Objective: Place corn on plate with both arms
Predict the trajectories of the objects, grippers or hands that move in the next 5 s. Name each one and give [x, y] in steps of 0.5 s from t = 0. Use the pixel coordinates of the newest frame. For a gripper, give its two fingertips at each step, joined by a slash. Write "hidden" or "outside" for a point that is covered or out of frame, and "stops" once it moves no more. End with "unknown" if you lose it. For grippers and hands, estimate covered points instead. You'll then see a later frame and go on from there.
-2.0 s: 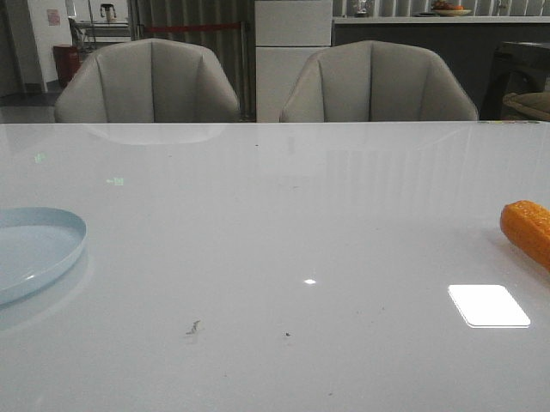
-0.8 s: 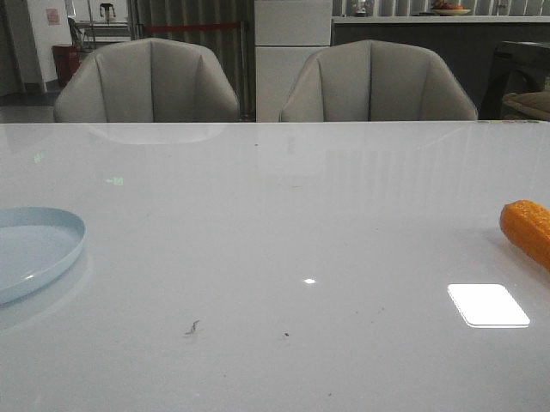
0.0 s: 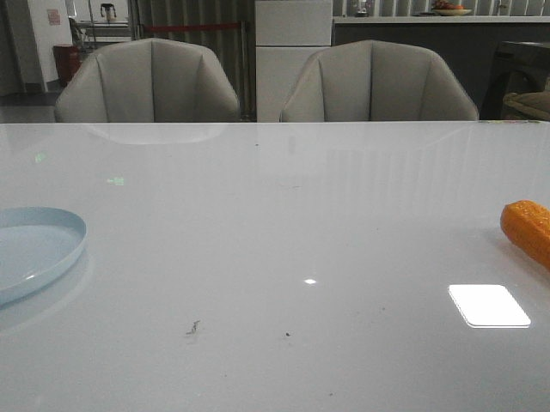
light blue plate: [31, 254] [31, 254] [31, 254] [31, 254] [31, 254] [31, 254] [32, 254] [44, 241] [71, 204] [114, 157] [261, 170]
robot's left gripper: outside outside outside outside outside outside outside outside outside [54, 159]/[63, 156] [193, 171]/[202, 167]

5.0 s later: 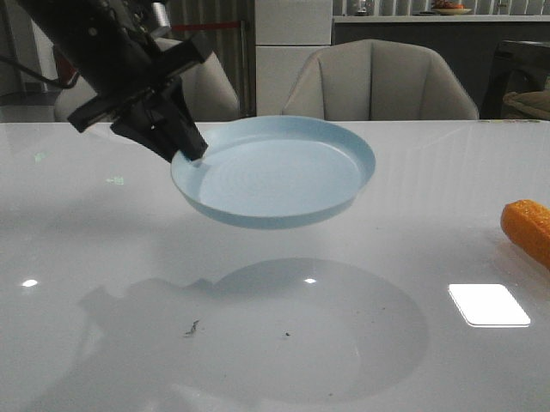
light blue plate: [273, 172] [267, 226] [259, 250] [262, 258] stops
orange corn cob: [535, 235] [535, 235] [535, 235] [535, 235] [535, 235] [535, 235] [536, 236] [540, 237] [540, 227] [503, 170] [365, 118]
robot's left gripper: [197, 178]/[205, 174] [194, 224]/[203, 221] [168, 232]/[209, 223] [176, 97]/[198, 95] outside outside outside outside outside stops
robot's right gripper: outside outside outside outside outside outside [540, 210]/outside [523, 250]/outside [524, 257]/outside [473, 158]/[518, 160] [305, 127]/[345, 133]

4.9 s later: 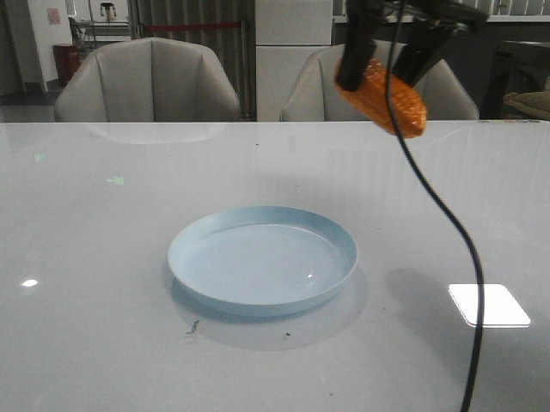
orange corn cob: [381, 96] [306, 201] [283, 231] [275, 239] [272, 242] stops
robot's right gripper: [334, 108]/[373, 115] [252, 218]/[292, 218] [240, 240]/[287, 239] [235, 204]/[286, 204] outside outside outside outside outside outside outside

